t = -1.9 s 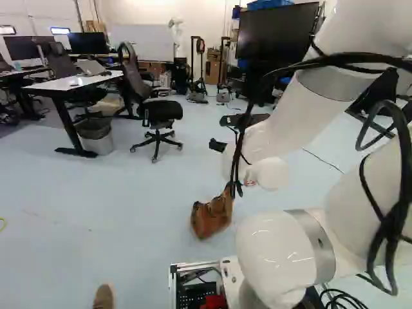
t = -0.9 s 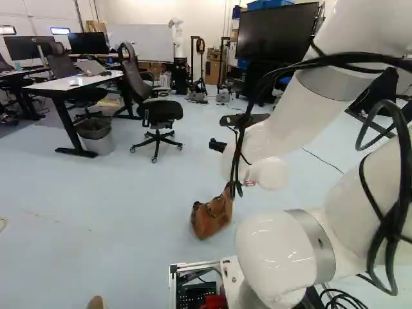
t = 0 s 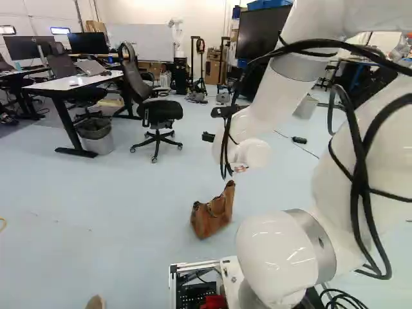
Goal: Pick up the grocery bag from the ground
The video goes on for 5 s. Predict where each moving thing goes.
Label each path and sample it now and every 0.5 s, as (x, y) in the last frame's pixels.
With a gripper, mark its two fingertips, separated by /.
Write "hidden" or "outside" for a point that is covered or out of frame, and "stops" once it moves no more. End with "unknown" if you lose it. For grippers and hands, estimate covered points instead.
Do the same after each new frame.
robot's right gripper: (205, 134)/(231, 133) (201, 139)/(226, 137) (200, 156)/(224, 153) (202, 172)/(225, 170) (202, 178)/(225, 176) (202, 182)/(224, 180) (201, 187)/(223, 184) (201, 189)/(222, 187) (203, 189)/(223, 188) (203, 193)/(223, 192) (203, 194)/(222, 199)

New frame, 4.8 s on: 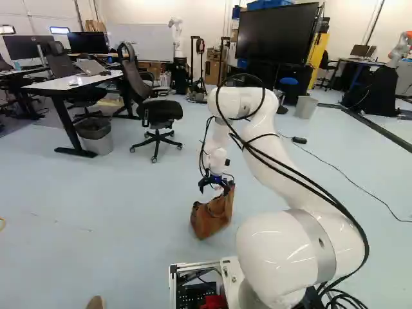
brown paper grocery bag: (213, 213) (213, 213) (213, 213) (213, 214) (213, 214) (213, 215) (213, 213) (214, 211) (214, 208) (214, 204) (215, 200)
robot's right gripper: (203, 193)/(223, 196) (203, 194)/(221, 203) (205, 196)/(219, 210) (205, 199)/(218, 214) (206, 204)/(216, 216) (210, 211)/(211, 212) (211, 210)/(211, 210) (211, 206)/(211, 207) (211, 203)/(212, 203) (212, 199)/(212, 200) (212, 196)/(212, 196)

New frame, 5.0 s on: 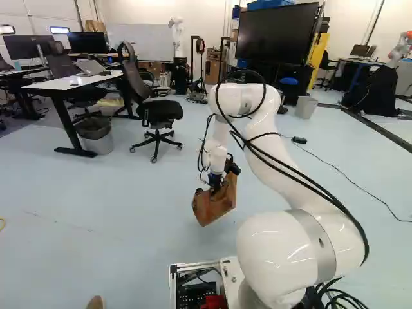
brown paper grocery bag: (215, 200) (216, 196) (217, 195) (220, 193) (223, 191) (225, 190) (229, 189) (232, 187) (232, 186) (232, 184) (231, 179)
robot's right gripper: (212, 196)/(212, 196) (212, 192)/(213, 192) (214, 190)/(214, 190) (216, 188)/(217, 189) (219, 187)/(219, 187) (221, 185)/(222, 186) (224, 183)/(225, 184) (227, 181)/(228, 182) (228, 180)/(228, 181) (227, 178)/(228, 178) (227, 172)/(227, 173)

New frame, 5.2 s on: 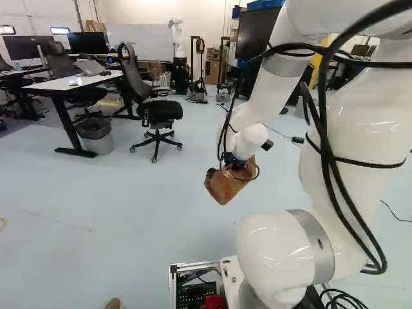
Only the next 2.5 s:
brown paper grocery bag: (231, 176) (230, 163) (229, 150) (229, 138) (229, 135) (229, 135)
robot's right gripper: (226, 169)/(227, 170) (226, 160)/(226, 160) (225, 150)/(226, 151) (225, 144)/(225, 144) (225, 140)/(225, 140) (225, 139)/(225, 139)

